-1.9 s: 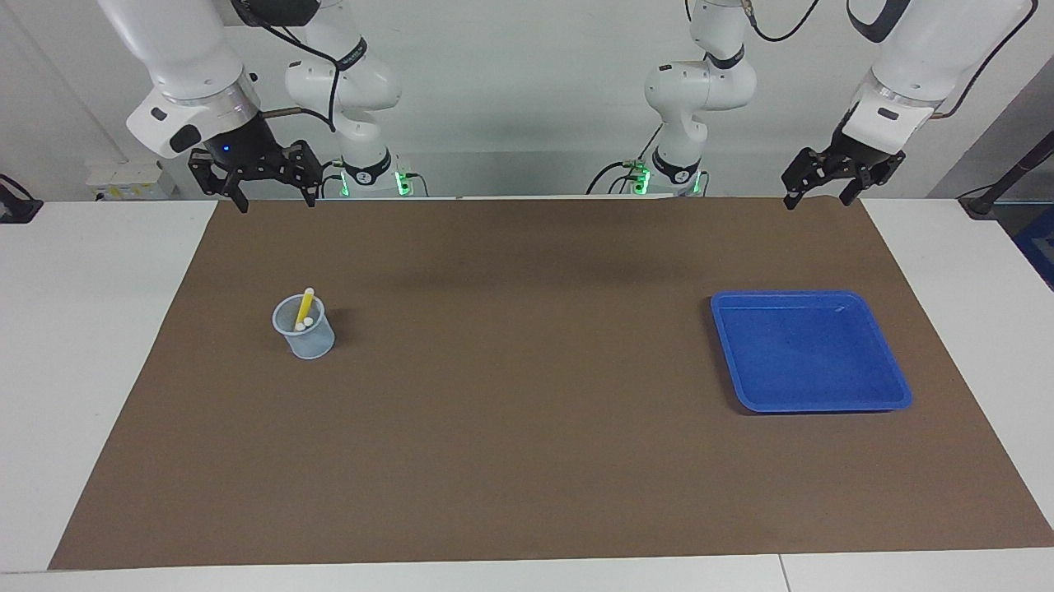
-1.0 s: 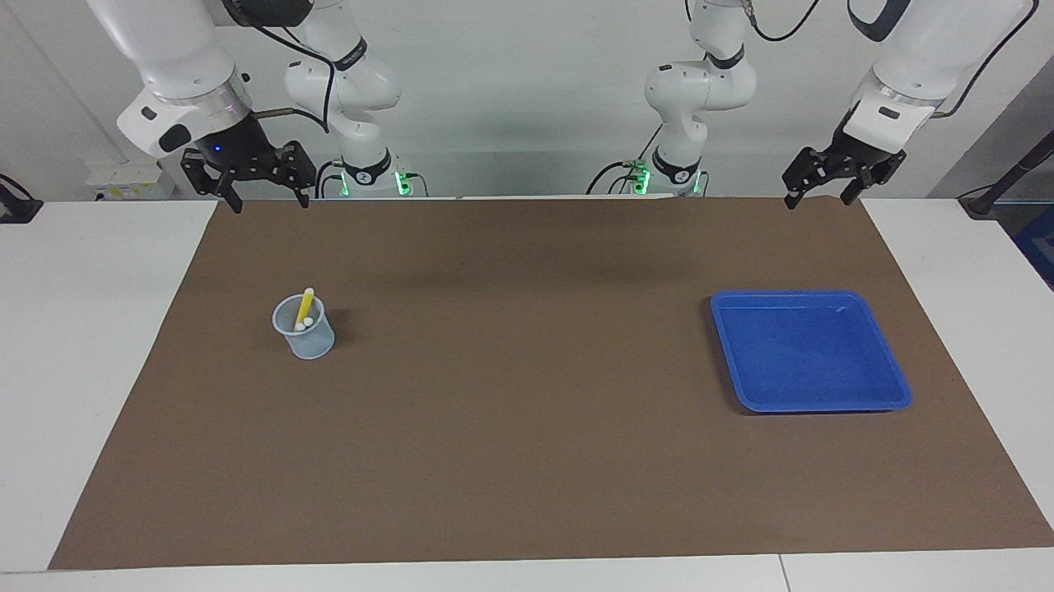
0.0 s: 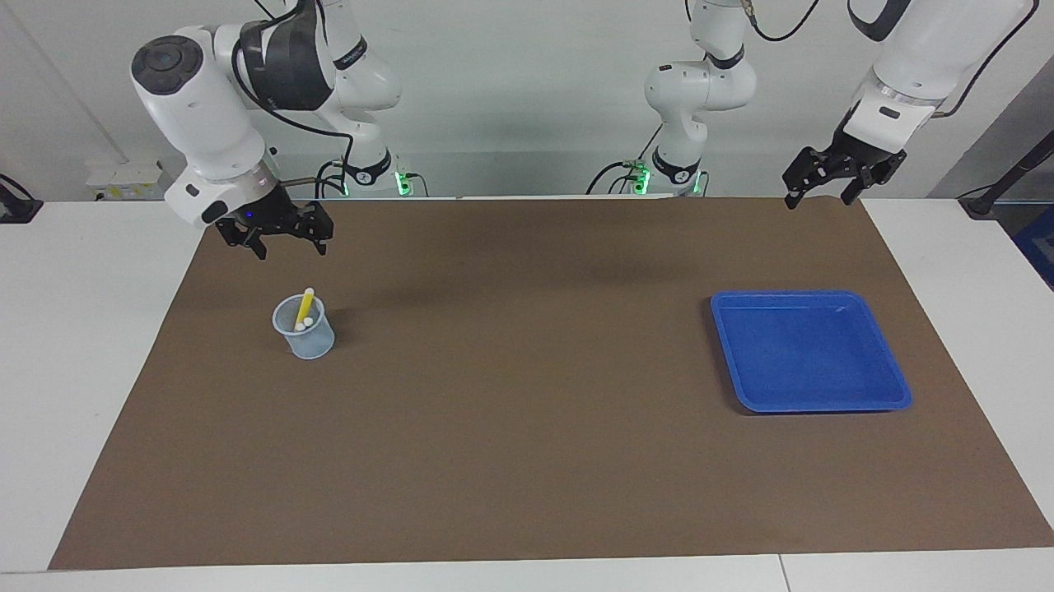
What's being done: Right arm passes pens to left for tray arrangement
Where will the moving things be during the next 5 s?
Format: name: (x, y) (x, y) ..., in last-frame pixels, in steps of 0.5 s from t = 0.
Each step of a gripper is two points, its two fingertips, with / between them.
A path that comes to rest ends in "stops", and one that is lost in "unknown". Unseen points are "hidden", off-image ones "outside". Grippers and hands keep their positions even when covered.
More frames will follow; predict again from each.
yellow pen: (301, 319) (301, 319) (301, 319) (301, 319) (301, 319) (304, 319) (308, 319) (297, 301) (308, 252) (389, 239) (479, 238)
robot's left gripper: (793, 204)/(845, 200) (793, 204)/(845, 200) (793, 204)/(845, 199) (785, 203)/(836, 201) (778, 206)/(827, 203) (763, 207)/(807, 208) (741, 214)/(775, 217) (717, 214)/(745, 219) (688, 217)/(704, 221) (654, 215)/(660, 219) (605, 215)/(601, 215)
robot's right gripper: (266, 255)/(321, 251) (271, 270)/(321, 269) (283, 281)/(322, 280) (287, 292)/(321, 292) (292, 296)/(322, 296) (302, 296)/(315, 297) (304, 295)/(313, 295) (287, 272)/(297, 271) (295, 220)/(306, 218) (375, 205)/(384, 202) (469, 202)/(478, 200)

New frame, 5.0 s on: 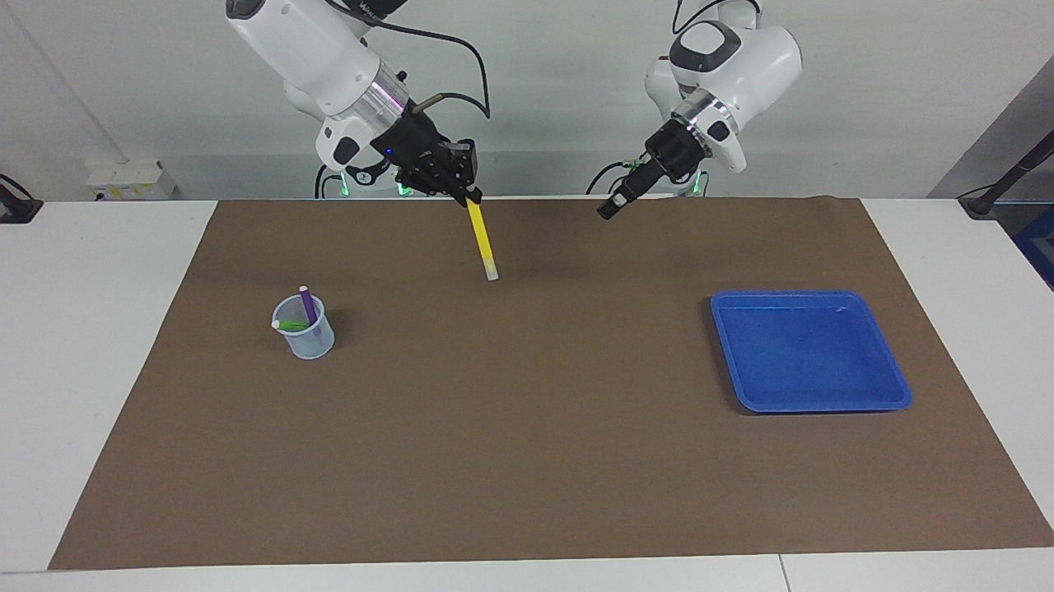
yellow pen: (481, 238) (548, 243) (548, 234) (550, 207) stops
robot's left gripper: (605, 215)/(601, 215) (580, 203)/(564, 204) (568, 224)/(554, 220) (540, 231)/(532, 224) (545, 231)/(538, 222) (573, 224)/(565, 216) (568, 227)/(563, 220) (564, 228)/(560, 221) (557, 225)/(555, 221) (553, 223)/(552, 220) (548, 221)/(547, 219)
robot's right gripper: (470, 202)/(479, 200) (540, 208)/(548, 206) (540, 198)/(549, 196) (539, 174)/(547, 172) stops

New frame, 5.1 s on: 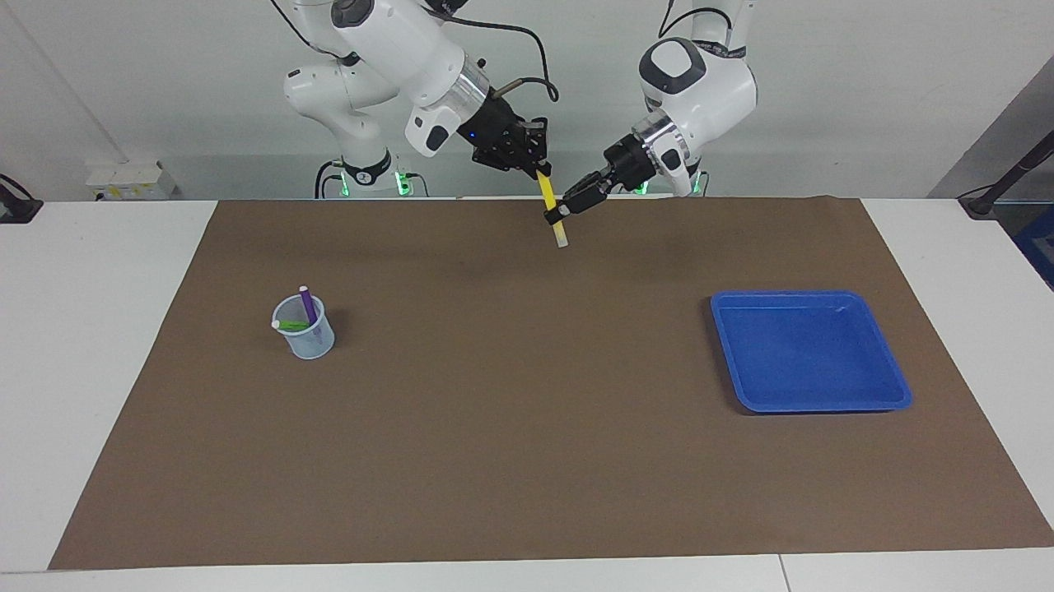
yellow pen: (552, 207) (553, 208) (568, 212) (636, 222) (683, 235) (728, 256) (751, 287) (764, 314) (761, 334) (758, 346) (758, 348)
robot's left gripper: (548, 221)/(547, 219) (548, 221)/(547, 219) (560, 227)/(561, 225) (631, 235)/(635, 235) (679, 246)/(685, 247) (723, 267)/(731, 267) (746, 297)/(754, 298) (759, 328)/(767, 328) (757, 352)/(765, 352) (754, 358)/(762, 358) (748, 357)/(765, 358)
robot's right gripper: (539, 175)/(548, 172) (539, 175)/(549, 171) (498, 186)/(543, 173) (392, 211)/(446, 204) (288, 241)/(343, 233) (283, 272)/(335, 266) (275, 290)/(324, 283) (275, 297)/(315, 291) (281, 298)/(312, 293) (292, 297)/(303, 296) (294, 296)/(303, 295)

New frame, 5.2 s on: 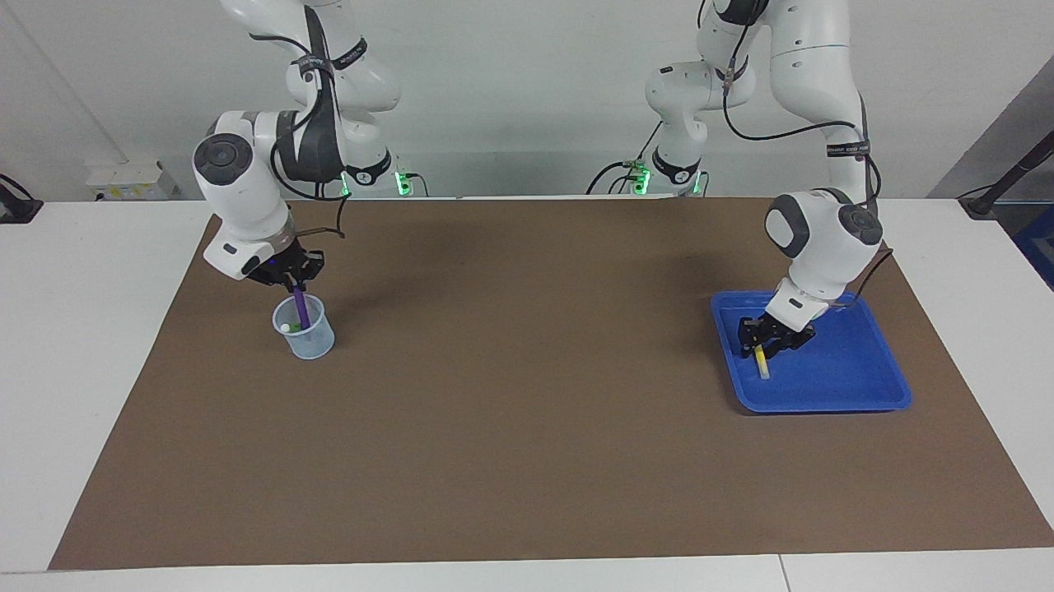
purple pen: (303, 314) (319, 276) (384, 260) (471, 255) (535, 253) (582, 252) (591, 260) stops
robot's left gripper: (746, 357)/(767, 358) (751, 352)/(777, 353) (753, 348)/(781, 346) (751, 343)/(761, 333) (722, 319)/(719, 304) (685, 293)/(675, 273) (633, 264)/(627, 247) (583, 266)/(580, 251) (587, 267)/(584, 253) stops
robot's right gripper: (293, 290)/(302, 289) (305, 249)/(315, 247) (367, 224)/(376, 222) (462, 217)/(470, 215) (542, 217)/(549, 214) (580, 214)/(586, 210) (581, 227)/(587, 224) stops

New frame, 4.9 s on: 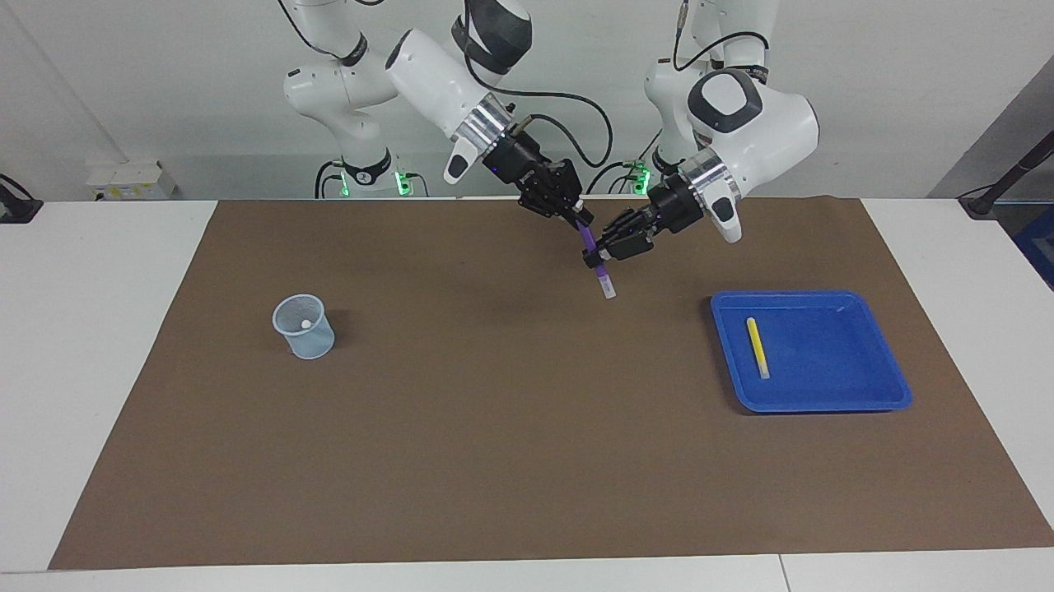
purple pen: (598, 260) (598, 260) (601, 260) (604, 258) (616, 260) (659, 262) (711, 265) (765, 268) (796, 288) (812, 311) (815, 332)
robot's left gripper: (588, 264)/(586, 258) (589, 264)/(588, 259) (591, 263)/(591, 258) (594, 263)/(594, 259) (605, 265)/(607, 262) (650, 266)/(654, 264) (699, 268)/(704, 267) (756, 271)/(764, 271) (786, 289)/(794, 289) (801, 311)/(810, 311) (803, 335)/(811, 335)
robot's right gripper: (585, 226)/(591, 223) (585, 227)/(591, 224) (586, 228)/(593, 224) (564, 231)/(594, 217) (470, 262)/(516, 250) (355, 286)/(405, 272) (298, 314)/(348, 300) (297, 329)/(337, 316) (290, 327)/(324, 316) stops

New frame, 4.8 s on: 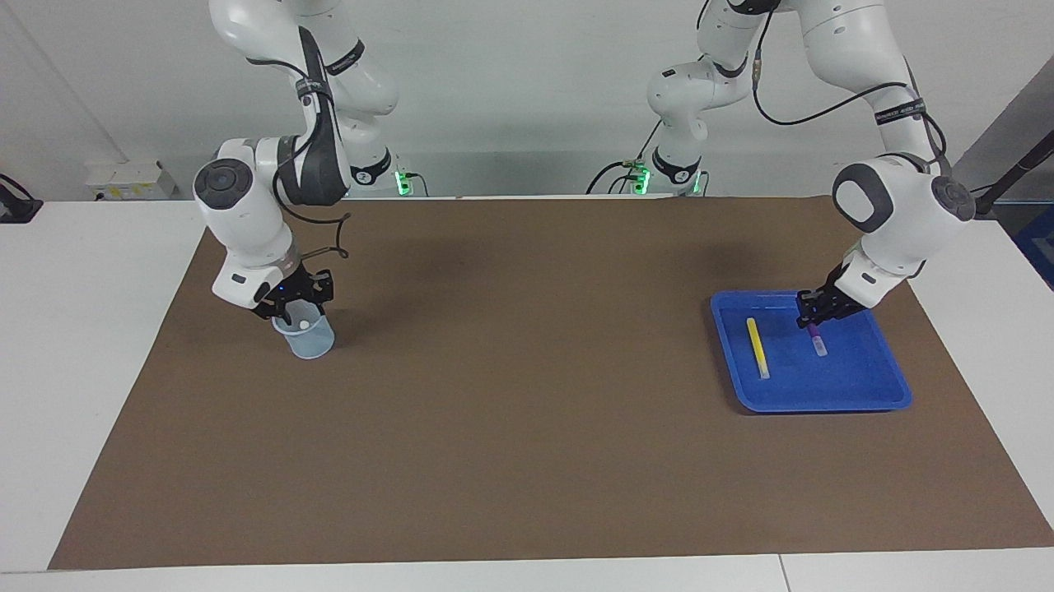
purple pen: (814, 324) (814, 337) (810, 342) stops
green pen: (308, 334) (308, 334) (308, 334) (307, 330) (293, 298) (311, 254) (393, 242) (509, 232) (545, 245) (550, 256) (548, 258)
robot's left gripper: (802, 327)/(810, 327) (804, 342)/(812, 342) (801, 344)/(809, 344) (799, 346)/(808, 346) (783, 347)/(811, 347) (796, 342)/(836, 343) (784, 339)/(820, 334) (758, 331)/(783, 318) (746, 307)/(760, 292) (711, 297)/(710, 279) (645, 299)/(639, 276)
robot's right gripper: (290, 322)/(321, 313) (290, 327)/(316, 319) (291, 330)/(316, 323) (300, 328)/(310, 325) (285, 295)/(294, 292) (304, 249)/(314, 245) (379, 235)/(389, 231) (490, 227)/(499, 224) (523, 234)/(530, 233) (526, 243)/(533, 242) (524, 245)/(531, 243)

